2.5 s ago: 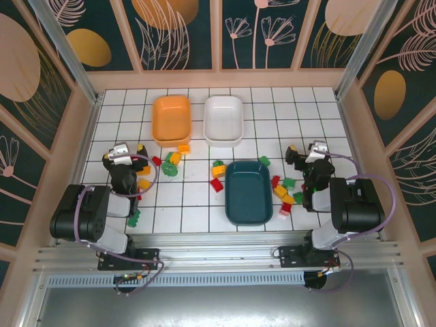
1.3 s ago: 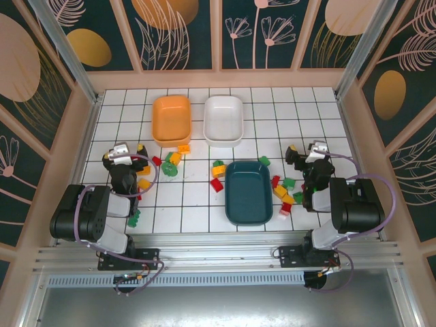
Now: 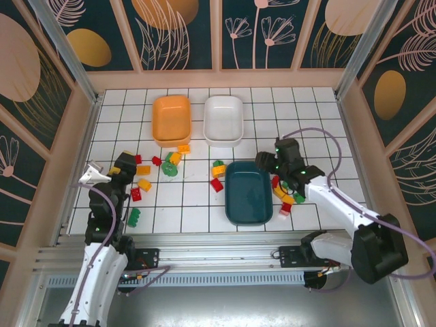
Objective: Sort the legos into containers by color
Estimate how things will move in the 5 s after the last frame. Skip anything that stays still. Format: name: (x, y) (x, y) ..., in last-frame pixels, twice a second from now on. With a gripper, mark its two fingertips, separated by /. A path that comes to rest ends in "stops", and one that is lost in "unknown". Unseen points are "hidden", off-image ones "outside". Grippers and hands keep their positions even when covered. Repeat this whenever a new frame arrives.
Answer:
dark teal container: (249, 193) (247, 193) (243, 189) (245, 138) (275, 117) (264, 122) (245, 121) stops
white container: (223, 121) (223, 121) (223, 121) (223, 121) (223, 121) (223, 121) (206, 123) stops
robot's left gripper: (117, 165)/(126, 152) (142, 161)/(150, 150) (139, 156)/(148, 146) (142, 155)/(152, 145) (160, 158)/(169, 149) (159, 146)/(170, 137) (158, 148)/(170, 139) (158, 142)/(171, 132) (174, 127)/(187, 118) (184, 125)/(196, 117) (191, 120)/(202, 113)
robot's right gripper: (260, 158)/(277, 161) (260, 181)/(269, 182) (263, 176)/(264, 176) (268, 127)/(269, 127) (295, 106)/(295, 106) (282, 112)/(282, 112) (263, 109)/(263, 110) (261, 107)/(268, 109) (275, 120)/(287, 123) (263, 152)/(276, 154) (262, 157)/(276, 158)

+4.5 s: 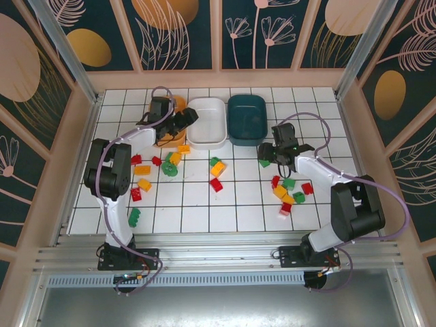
green lego brick: (264, 161) (264, 161) hidden hidden hidden (245, 121) stops
robot's left gripper: (184, 125)/(196, 117) (191, 121)/(202, 113) (174, 117)/(186, 111) (163, 151)/(176, 142) (161, 170)/(173, 159) (161, 165)/(173, 156) (162, 165)/(174, 155) (163, 166)/(174, 156) (163, 166)/(174, 156) (163, 166)/(175, 156) (167, 168)/(178, 158)
robot's right gripper: (263, 152)/(276, 154) (262, 156)/(276, 158) (261, 162)/(272, 162) (259, 153)/(264, 153) (246, 115)/(252, 115) (244, 117)/(256, 116) (213, 164)/(232, 164) (212, 167)/(228, 169) (222, 166)/(231, 167) (224, 164)/(230, 164) (219, 139)/(226, 139)

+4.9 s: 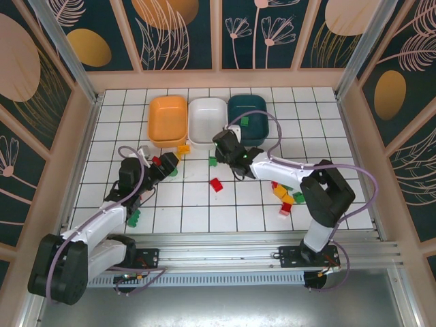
red lego brick: (216, 185) (216, 185) (216, 185) (216, 185) (216, 185) (215, 185) (215, 182) (201, 165) (186, 149) (172, 132) (172, 132)
robot's left gripper: (166, 167)/(177, 156) (173, 176)/(183, 167) (182, 178)/(195, 170) (207, 185)/(222, 178) (210, 187)/(222, 181) (210, 186)/(218, 183) (210, 181)/(217, 179) (185, 132)/(191, 129) (164, 132)/(170, 129) (155, 126)/(171, 118) (136, 166)/(153, 152)
robot's right gripper: (222, 148)/(229, 148) (211, 122)/(218, 122) (209, 119)/(223, 118) (256, 133)/(271, 136) (270, 142)/(285, 146) (273, 146)/(288, 151) (275, 147)/(289, 151) (274, 154)/(289, 159) (275, 155)/(289, 159) (243, 160)/(260, 162) (211, 160)/(228, 159)

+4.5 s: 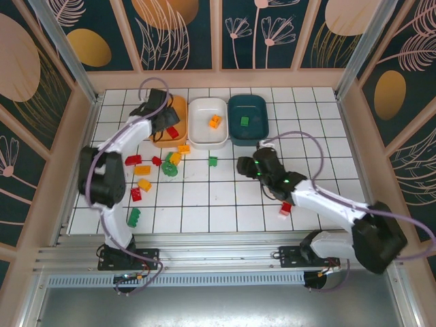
green lego brick: (213, 161) hidden hidden hidden hidden (249, 134) stops
robot's left gripper: (155, 126)/(171, 118) (136, 167)/(153, 152) (137, 170)/(153, 156) (141, 169)/(157, 156) (162, 167)/(177, 158) (171, 168)/(188, 161) (189, 172)/(206, 168) (203, 167)/(218, 165) stops
robot's right gripper: (242, 160)/(259, 162) (211, 160)/(228, 159) (208, 159)/(219, 158) (212, 157)/(219, 157) (246, 119)/(253, 120) (246, 119)/(259, 120) (267, 146)/(282, 148) (272, 181)/(289, 187) (262, 185)/(278, 189) (264, 175)/(279, 180) (262, 184)/(278, 188)

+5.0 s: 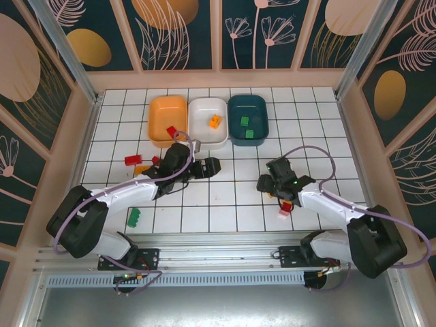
yellow lego brick: (272, 191) hidden hidden hidden hidden (209, 131) stops
red lego brick: hidden hidden hidden hidden hidden (272, 181) (272, 181) (272, 181) (272, 181) (272, 181) (245, 141)
robot's left gripper: (204, 167)/(219, 164) (205, 165)/(220, 163) (204, 166)/(220, 164) (175, 156)/(195, 149) (148, 164)/(168, 153) (182, 164)/(202, 161) (250, 173)/(262, 183) (269, 176)/(276, 187) (272, 180)/(276, 186) (270, 180)/(272, 183) (243, 140)/(246, 143)
robot's right gripper: (263, 184)/(278, 188) (255, 191)/(271, 193) (255, 187)/(263, 188) (225, 149)/(232, 149) (204, 124)/(215, 123) (223, 125)/(237, 126) (292, 144)/(303, 151) stops

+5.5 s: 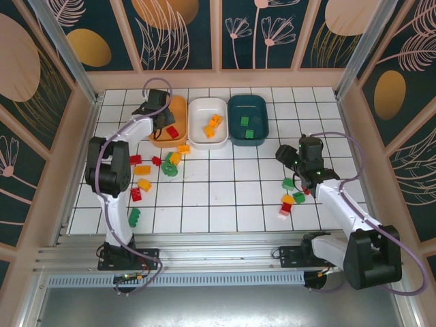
green lego brick: (289, 183) (289, 183) hidden hidden hidden hidden hidden hidden (254, 123) stops
robot's left gripper: (162, 119)/(166, 118) (161, 125)/(173, 121) (161, 129)/(178, 120) (179, 157)/(194, 151) (176, 152)/(191, 147) (159, 155)/(176, 146) (144, 164)/(163, 152) (131, 180)/(148, 162) (149, 185)/(157, 176) (146, 186)/(156, 175) (147, 182)/(158, 172)
robot's right gripper: (281, 151)/(292, 157) (280, 155)/(295, 163) (280, 170)/(295, 177) (280, 180)/(294, 186) (280, 177)/(289, 180) (258, 126)/(267, 128) (243, 115)/(256, 117) (240, 118)/(256, 120) (243, 135)/(258, 137) stops

